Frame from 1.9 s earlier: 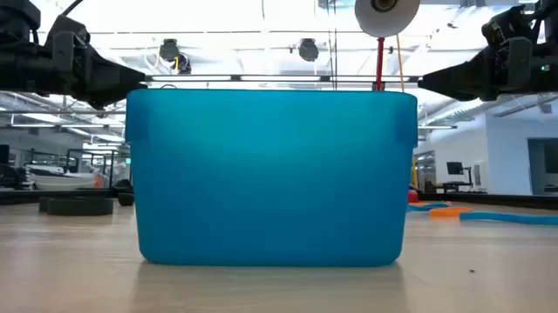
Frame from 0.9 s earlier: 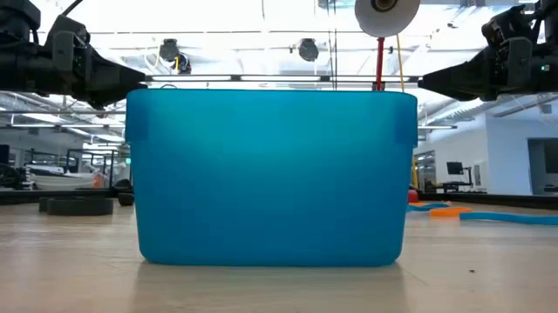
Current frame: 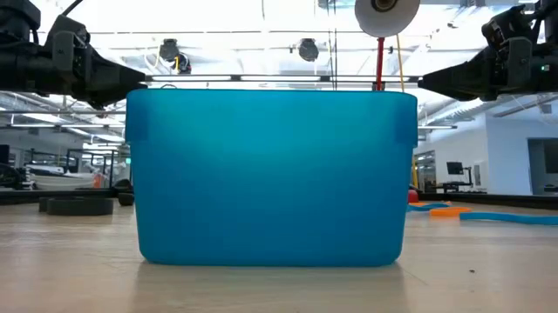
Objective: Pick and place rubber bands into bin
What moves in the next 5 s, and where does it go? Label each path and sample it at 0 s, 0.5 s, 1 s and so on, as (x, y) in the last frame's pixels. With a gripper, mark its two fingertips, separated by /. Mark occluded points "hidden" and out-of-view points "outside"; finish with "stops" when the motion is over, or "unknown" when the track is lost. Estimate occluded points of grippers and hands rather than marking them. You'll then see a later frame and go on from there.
robot's right gripper: (423, 84)/(419, 87) (423, 84)/(419, 87) (423, 84)/(419, 87) (423, 84)/(419, 87) (423, 84)/(419, 87) (423, 83)/(419, 86) (423, 85)/(419, 89) (424, 96)/(420, 99) (424, 95)/(420, 99) (424, 95)/(420, 99) (421, 101)/(418, 102)

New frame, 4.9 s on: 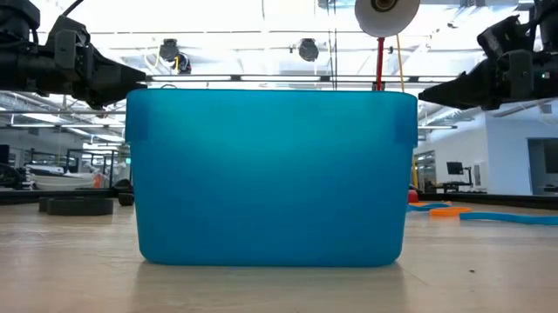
blue rubber band: (425, 207) (425, 207) (425, 207) (423, 207) (403, 166) (379, 114) (360, 73) hidden hidden hidden hidden
robot's right gripper: (423, 96)/(419, 99) (413, 136)/(408, 131) (425, 192)/(418, 188) (434, 207)/(429, 204) (425, 202)/(425, 201) (371, 119)/(371, 119) (344, 52)/(344, 52) (292, 62)/(292, 62) (281, 137)/(281, 137) stops

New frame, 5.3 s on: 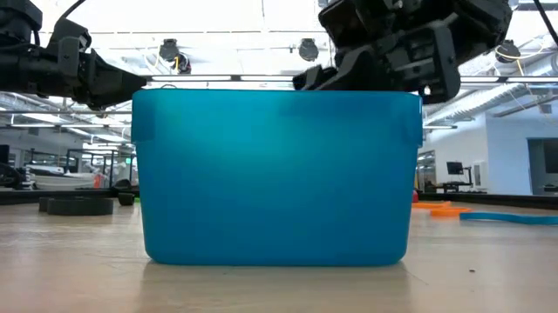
blue rubber band: (511, 218) (511, 218) (511, 218) (511, 218) (498, 205) (431, 136) (364, 68) (350, 48) (322, 31) (279, 34) (269, 80)
robot's right gripper: (290, 110)/(279, 113) (394, 117)/(381, 126) (454, 198)/(447, 201) (468, 199)/(457, 201) (483, 240)/(475, 237) (459, 218)/(458, 218) (352, 49)/(352, 49) (338, 18)/(338, 18) (317, 20)/(317, 20) outside (250, 104)/(250, 104)

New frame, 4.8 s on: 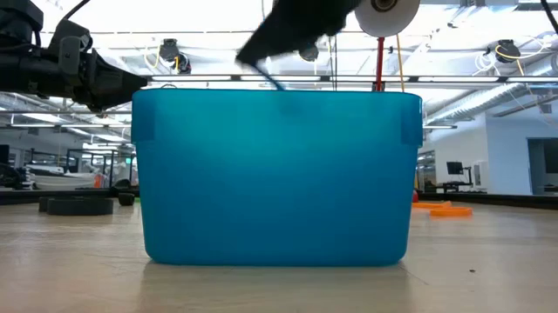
orange rubber band: (451, 211) (451, 211) (451, 211) (451, 211) (451, 211) (451, 211) (451, 211) (446, 210) (448, 210) (425, 189) (361, 139)
robot's right gripper: (246, 64)/(246, 64) (262, 142)/(262, 142) (276, 164)/(275, 164) (278, 157)/(275, 155) (343, 43)/(336, 53) (404, 88)/(393, 89) (431, 194)/(422, 189) (439, 210)/(434, 208) (447, 215)/(447, 215) (426, 182)/(426, 182) (349, 17)/(349, 17)

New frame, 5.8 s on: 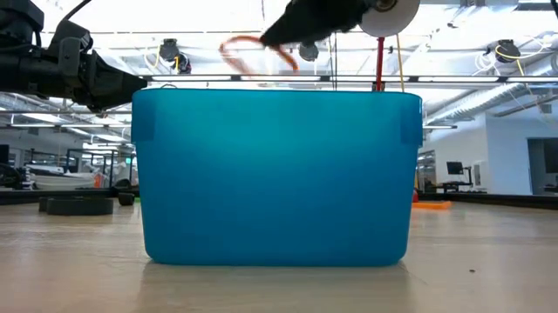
robot's right gripper: (267, 44)/(267, 44) (274, 138)/(274, 138) (295, 160)/(295, 160) (295, 159)/(294, 159) (299, 155)/(293, 156) (351, 30)/(342, 44) (402, 115)/(406, 116) (430, 180)/(437, 179) (435, 200)/(442, 199) (438, 200)/(438, 200) (421, 193)/(421, 193)

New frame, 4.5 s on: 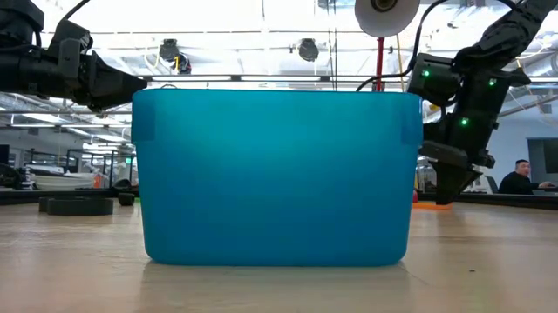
orange rubber band: (430, 205) (424, 204) hidden (346, 4) hidden hidden hidden hidden hidden hidden hidden
robot's right gripper: (438, 200)/(438, 200) (421, 193)/(421, 193) (351, 101)/(351, 101) outside (253, 40)/(253, 40) (271, 135)/(271, 135) (286, 147)/(286, 147) (286, 147)/(286, 147) (287, 146)/(285, 149) (297, 16)/(291, 33) (331, 64)/(334, 67)

